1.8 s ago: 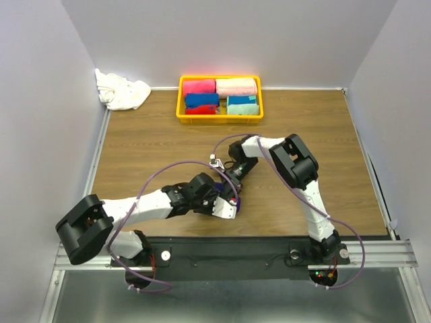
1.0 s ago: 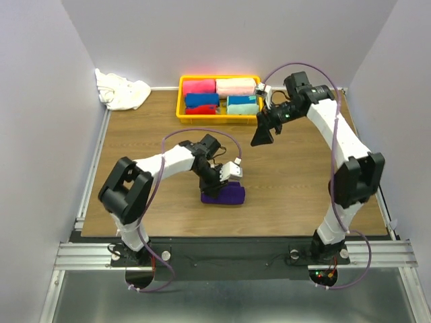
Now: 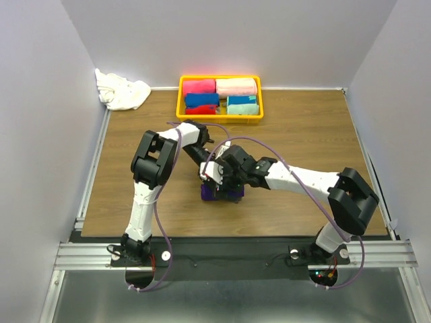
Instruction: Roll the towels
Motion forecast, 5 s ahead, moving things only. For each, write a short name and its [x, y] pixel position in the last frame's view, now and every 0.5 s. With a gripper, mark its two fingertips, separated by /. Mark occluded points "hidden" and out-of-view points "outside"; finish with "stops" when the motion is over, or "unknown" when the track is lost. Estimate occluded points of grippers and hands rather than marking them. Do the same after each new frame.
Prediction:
purple rolled towel: [223, 191] [220, 189] [219, 185] [217, 187] [217, 190] [220, 192] hidden [202, 116] [197, 75] [202, 82] [201, 87]
robot's left gripper: [217, 190]/[217, 192] [211, 185]/[212, 189] [169, 145]/[176, 159] [202, 185]/[198, 207] [213, 186]/[208, 205] [215, 189]/[213, 199] [214, 193]/[212, 202] [197, 112]/[199, 121] [190, 76]/[193, 83] [197, 81]/[199, 88] [198, 86]/[199, 93]
robot's right gripper: [223, 199]/[224, 178] [223, 194]/[223, 189] [222, 189]/[224, 185] [220, 190]/[221, 188] [219, 196]/[220, 196] [221, 195]/[222, 196] [252, 160]/[260, 159] [263, 154]/[270, 152] [263, 157]/[270, 156] [263, 165]/[270, 165] [263, 165]/[270, 165]

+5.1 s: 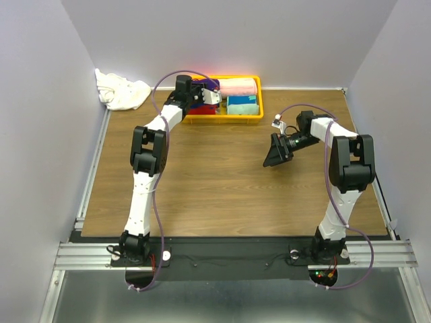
white towel: [121, 92] [121, 92] [121, 92] [121, 92] [121, 92] [121, 92] [128, 97] [148, 110] [201, 143] [198, 181] [197, 188]
robot's left gripper: [198, 86]/[199, 93] [198, 86]/[199, 96] [196, 83]/[197, 103] [156, 62]/[169, 82] [118, 91]/[137, 96] [127, 95]/[138, 98] [138, 103]/[138, 103] [167, 86]/[167, 86] [189, 109]/[189, 109] [161, 188]/[161, 188] [158, 175]/[160, 184]
robot's right gripper: [263, 165]/[270, 165] [263, 166]/[270, 166] [263, 164]/[269, 164] [264, 163]/[270, 162] [264, 157]/[270, 157] [263, 157]/[270, 158] [263, 156]/[271, 157] [268, 150]/[276, 148] [272, 149]/[281, 146] [258, 169]/[264, 167] [237, 179]/[245, 175]

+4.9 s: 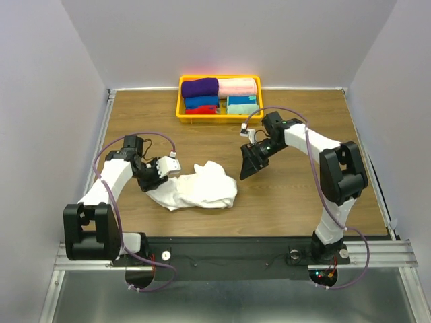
white towel: [197, 188] [196, 188] [197, 181] [221, 148] [217, 176] [217, 176] [213, 178] [210, 179] [209, 179] [209, 179] [222, 161]
robot's left gripper: [155, 180]/[157, 188] [170, 175]/[172, 185] [174, 155]/[174, 155] [180, 132]/[180, 132] [163, 159]/[163, 159] [163, 159]/[163, 159] [147, 172]/[148, 174] [131, 177]/[131, 197] [130, 187]/[127, 202] [132, 190]/[131, 193] [132, 152]/[132, 152]
robot's right gripper: [240, 178]/[248, 174] [228, 183]/[234, 179] [234, 174]/[234, 174] [245, 177]/[247, 173] [259, 193]/[262, 182] [286, 212]/[287, 201] [289, 202]/[289, 202] [289, 189]/[289, 189] [290, 192]/[290, 192] [291, 191]/[291, 191] [299, 163]/[299, 163]

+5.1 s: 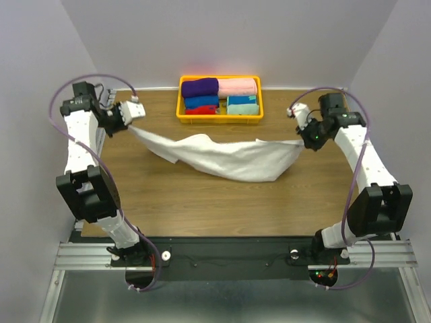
white towel: [226, 156] [217, 123] [222, 169] [220, 181] [220, 160] [220, 166] [219, 171] [218, 172] stops
robot's left gripper: [128, 128]/[128, 128] [125, 116]/[125, 116] [113, 126]/[113, 126] [130, 143]/[130, 143] [135, 134]/[135, 134] [133, 164]/[133, 164] [131, 177]/[131, 177] [131, 178]/[131, 178] [125, 169]/[125, 169] [130, 193]/[130, 193] [131, 193]/[131, 193]
robot's right gripper: [305, 146]/[305, 146] [324, 112]/[324, 112] [346, 124]/[346, 124] [311, 142]/[311, 142] [305, 130]/[305, 130] [307, 154]/[307, 154] [307, 172]/[307, 172] [305, 172]/[305, 172] [310, 165]/[310, 165] [306, 183]/[306, 183] [306, 184]/[306, 184]

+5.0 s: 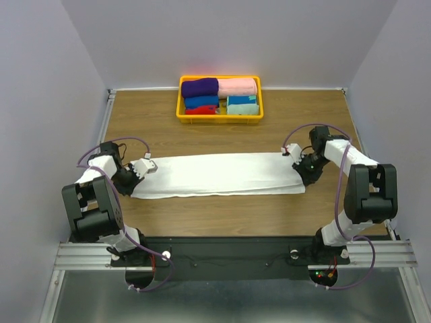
white towel: [218, 175] [218, 176] [218, 178] [218, 178] [217, 179] [216, 179] [216, 179] [215, 179] [225, 178] [231, 178] [230, 178]
robot's left gripper: [131, 193]/[131, 193] [130, 189]/[130, 189] [130, 189]/[130, 189] [130, 191]/[130, 191] [126, 193]/[129, 198] [126, 167]/[129, 173] [131, 160]/[137, 165] [131, 158]/[137, 164] stops
robot's right gripper: [306, 184]/[306, 184] [309, 169]/[309, 169] [306, 194]/[306, 194] [306, 194]/[306, 194] [305, 197]/[310, 189] [300, 162]/[306, 155] [297, 179]/[305, 177] [299, 185]/[300, 185] [309, 181]/[309, 181] [313, 178]/[320, 179] [313, 179]/[320, 180]

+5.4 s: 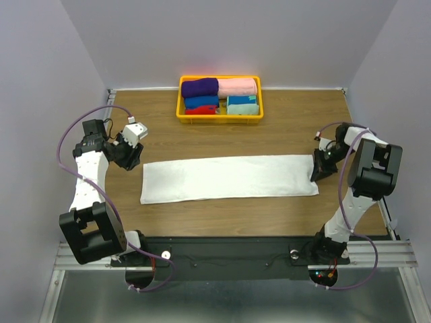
white towel: [230, 178] [228, 177] [214, 177] [209, 177] [207, 177] stops
robot's left gripper: [133, 155]/[140, 162] [133, 153]/[140, 160] [131, 151]/[142, 160] [129, 149]/[145, 161] [129, 152]/[146, 163] [130, 153]/[147, 164] [155, 171]/[164, 179] [163, 173]/[168, 177] stops
robot's right gripper: [312, 181]/[312, 181] [307, 166]/[307, 166] [269, 167]/[269, 167] [239, 176]/[239, 176] [233, 176]/[233, 176] [226, 178]/[232, 178] [252, 156]/[253, 155] [259, 175]/[260, 174] [251, 171]/[251, 170] [238, 185]/[240, 184] [239, 183]/[242, 179]

